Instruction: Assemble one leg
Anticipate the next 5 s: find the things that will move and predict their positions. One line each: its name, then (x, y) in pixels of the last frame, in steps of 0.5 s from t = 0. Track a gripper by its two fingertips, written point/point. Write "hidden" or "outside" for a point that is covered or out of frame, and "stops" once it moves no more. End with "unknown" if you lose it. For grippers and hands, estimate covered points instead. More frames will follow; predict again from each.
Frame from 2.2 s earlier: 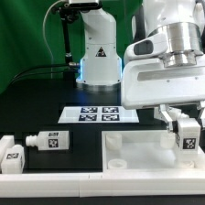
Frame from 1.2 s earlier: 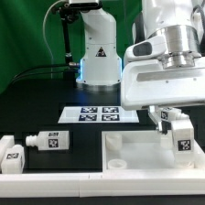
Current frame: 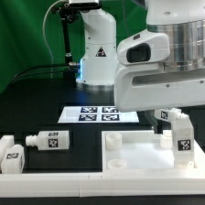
gripper: (163, 134)/outside (160, 137)/(200, 135) (171, 137)/(189, 136) (178, 135)/(194, 139) (183, 134)/(193, 140) (166, 135)/(203, 142) (163, 138)/(203, 137) (173, 137)/(197, 137) (179, 135)/(195, 139) (190, 134)/(197, 141) (176, 133)/outside

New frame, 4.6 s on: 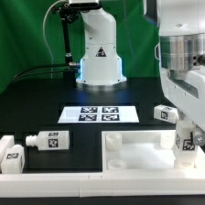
gripper: (190, 134)/(197, 141) (175, 133)/outside (167, 136)/outside (179, 137)/(197, 139) (186, 135)/(195, 142) (185, 136)/(197, 143) (171, 136)/outside (169, 139)/outside (181, 138)/(197, 142) (186, 138)/(193, 144) (179, 138)/(198, 146)

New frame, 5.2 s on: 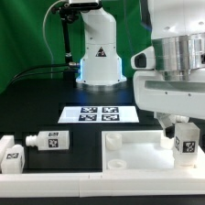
gripper: (174, 138)/outside (164, 142)/outside (175, 143)/(197, 143) (174, 142)/(189, 146) (178, 140)/(183, 147) (170, 139)/(203, 147) (168, 141)/outside (177, 142)/(202, 143) (183, 139)/(195, 145) (187, 140)/(192, 146) (175, 140)/outside

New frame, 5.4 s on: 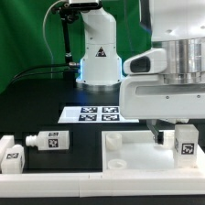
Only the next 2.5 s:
gripper: (165, 143)/outside (173, 144)/(197, 144) (176, 142)/(191, 146) (183, 141)/(186, 148) (183, 141)/(184, 147) (185, 123)/(191, 136)

